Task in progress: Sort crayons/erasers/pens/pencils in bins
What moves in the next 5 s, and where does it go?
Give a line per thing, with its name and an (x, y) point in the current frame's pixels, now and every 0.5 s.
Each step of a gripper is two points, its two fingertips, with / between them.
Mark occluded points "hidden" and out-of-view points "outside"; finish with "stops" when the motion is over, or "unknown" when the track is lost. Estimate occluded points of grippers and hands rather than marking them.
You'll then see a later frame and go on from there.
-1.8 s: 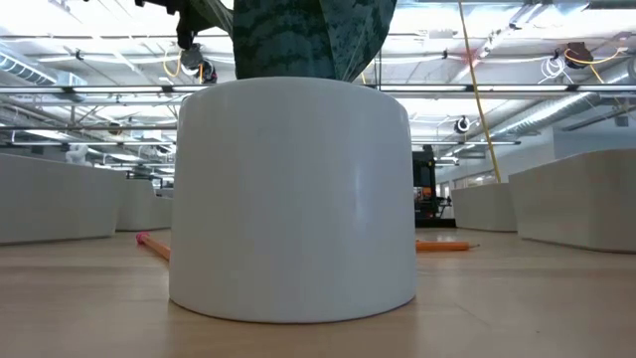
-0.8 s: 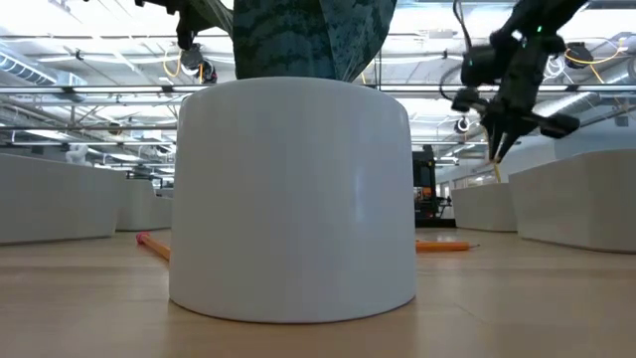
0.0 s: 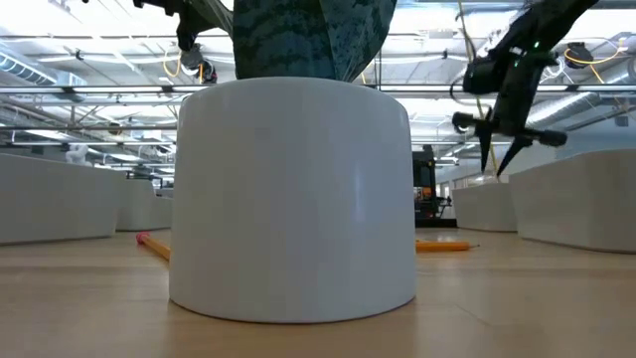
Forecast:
orange pencil: hidden hidden hidden hidden hidden (499, 173) (516, 165) hidden hidden hidden hidden
robot's left gripper: (242, 17)/outside (244, 11)/outside (244, 11)/outside (244, 12)/outside (244, 12)/outside (244, 12)/outside (244, 11)/outside (244, 5)/outside (244, 36)/(249, 16) (254, 57)/(255, 39) (239, 17)/outside
robot's right gripper: (483, 169)/(495, 172) (482, 154)/(495, 156) (494, 183)/(516, 184) (485, 191)/(506, 192) (491, 201)/(501, 202) (489, 181)/(495, 182) (512, 166)/(518, 167) (494, 185)/(505, 188) (465, 141)/(481, 149) (401, 65)/(403, 80) (335, 127)/(330, 135)

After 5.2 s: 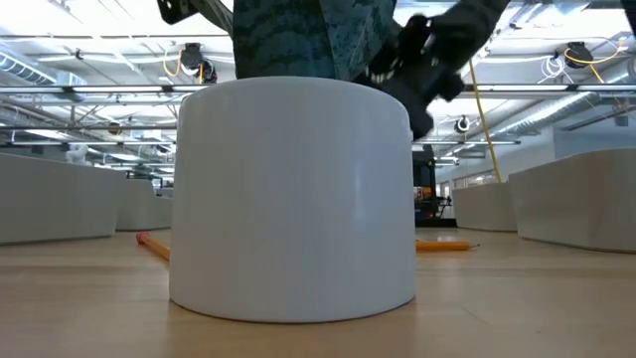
robot's left gripper: outside outside (212, 0)/outside (221, 12)/outside (237, 14)/outside (254, 1)/outside (255, 6)/outside (236, 17)/outside stops
robot's right gripper: (325, 184)/(318, 188) (329, 236)/(325, 236) (313, 230)/(310, 230) (331, 249)/(328, 249) (356, 194)/(355, 194) (405, 77)/(405, 77) (356, 119)/(350, 126) (342, 199)/(330, 202) (329, 246)/(323, 245) (339, 236)/(338, 235) (385, 105)/(385, 106)

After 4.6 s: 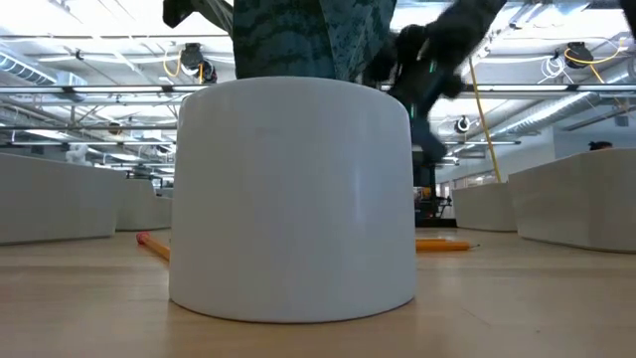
robot's left gripper: (237, 16)/outside (241, 12)/outside (250, 0)/outside (238, 4)/outside (239, 1)/outside outside stops
robot's right gripper: (338, 210)/(337, 209) (411, 97)/(412, 97) (511, 124)/(513, 125) (496, 184)/(501, 185) (425, 119)/(434, 126) (398, 125)/(392, 132) (368, 241)/(360, 238) (391, 272)/(386, 268) (415, 283)/(412, 282) (386, 138)/(385, 138) (466, 108)/(468, 109)

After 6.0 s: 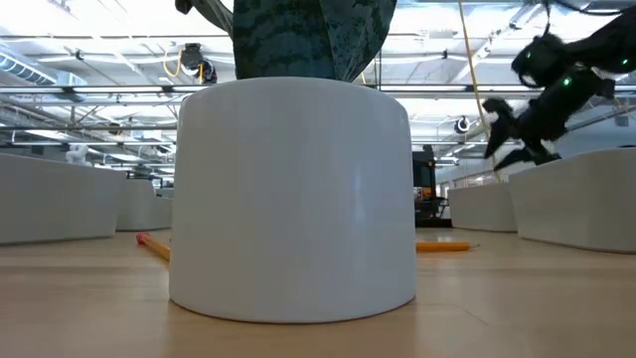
orange pencil: (417, 246) (417, 246) (417, 246) (418, 246) (422, 246) (445, 239) (456, 170) (493, 150) hidden hidden hidden
robot's right gripper: (485, 156)/(493, 166) (433, 83)/(440, 91) (338, 83)/(339, 87) (391, 164)/(375, 170) (408, 263)/(397, 260) (448, 291)/(447, 291) (405, 125)/(405, 126) (501, 147)/(503, 148) (483, 170)/(492, 173) (421, 104)/(429, 110) (348, 66)/(353, 75)

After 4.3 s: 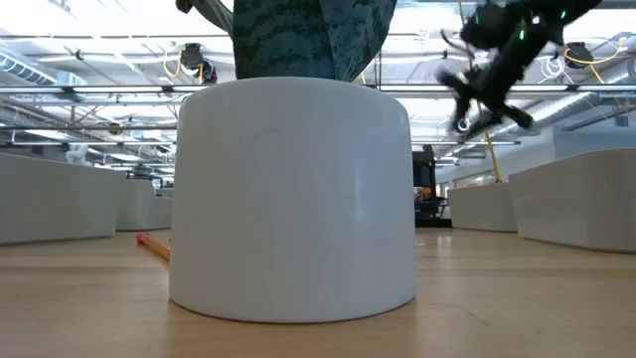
robot's left gripper: outside outside (221, 15)/outside (201, 14)/outside (208, 19)/outside (214, 44)/(224, 27) (257, 78)/(277, 38) (305, 88)/(321, 50) (313, 69)/(317, 59) (302, 84)/(303, 83) (133, 79)/(135, 78)
robot's right gripper: (451, 135)/(461, 140) (381, 68)/(387, 78) (334, 106)/(338, 114) (355, 220)/(346, 217) (355, 236)/(349, 234) (348, 209)/(344, 206) (325, 87)/(325, 84) (320, 72)/(321, 70) (318, 69)/(319, 67) (314, 59)/(317, 57) (314, 55)/(323, 56)

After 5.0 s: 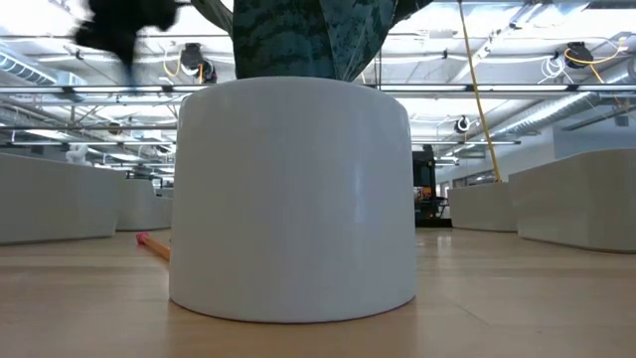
plant in white pot: (293, 164) (293, 164) (293, 164) (293, 164) (293, 164) (295, 164) (302, 164) (308, 164) stops
robot's left gripper: (133, 79)/(135, 78) outside outside/(3, 167) (174, 99)/(198, 86) (263, 159)/(283, 146) (275, 197)/(281, 197) (269, 221)/(274, 224) (280, 223)/(281, 224) (264, 203)/(265, 203) (207, 151)/(209, 150) (74, 102)/(76, 101)
robot's right gripper: (314, 55)/(323, 56) (315, 57)/(324, 59) (317, 51)/(327, 52) (353, 17)/(360, 21) (378, 29)/(382, 37) outside/(372, 6) outside/(374, 6) outside/(373, 4) outside/(373, 3) outside/(373, 9) (346, 1)/(357, 9)

